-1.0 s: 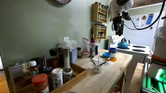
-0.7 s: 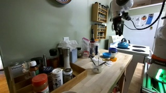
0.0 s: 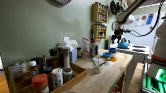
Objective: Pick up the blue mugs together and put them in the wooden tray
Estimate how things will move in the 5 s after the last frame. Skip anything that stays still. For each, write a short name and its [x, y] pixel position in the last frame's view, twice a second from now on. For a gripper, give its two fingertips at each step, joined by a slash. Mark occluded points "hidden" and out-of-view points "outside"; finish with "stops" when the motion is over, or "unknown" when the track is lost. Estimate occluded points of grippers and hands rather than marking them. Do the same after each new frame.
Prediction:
stacked blue mugs: [113, 51] [113, 51] [113, 51] [113, 51] [113, 51] [113, 51] [112, 51] [112, 51] [111, 50] [111, 47] [111, 40]
gripper: [118, 43]/[113, 43] [119, 46]/[114, 46] [119, 48]/[114, 48] [119, 50]/[115, 49] [118, 50]/[115, 51] [117, 50]/[115, 51] [116, 51]/[114, 52] [116, 52]/[115, 53] [115, 52]/[115, 53] [115, 50]/[115, 50] [115, 42]/[115, 42]

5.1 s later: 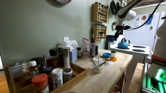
stacked blue mugs: [110, 38] [111, 37] [109, 36] [104, 34] [101, 36] [94, 38] [89, 47] [83, 56] [78, 63] [76, 65] [77, 66]
gripper: [115, 41]/[116, 41] [116, 40]/[117, 40] [114, 39]/[114, 39] [107, 36]/[109, 36] [105, 38]/[107, 38] [97, 40]/[99, 41] [87, 54]/[89, 54] [83, 61]/[85, 61] [82, 63]/[84, 63] [79, 64]/[81, 65] [79, 63]/[83, 65]

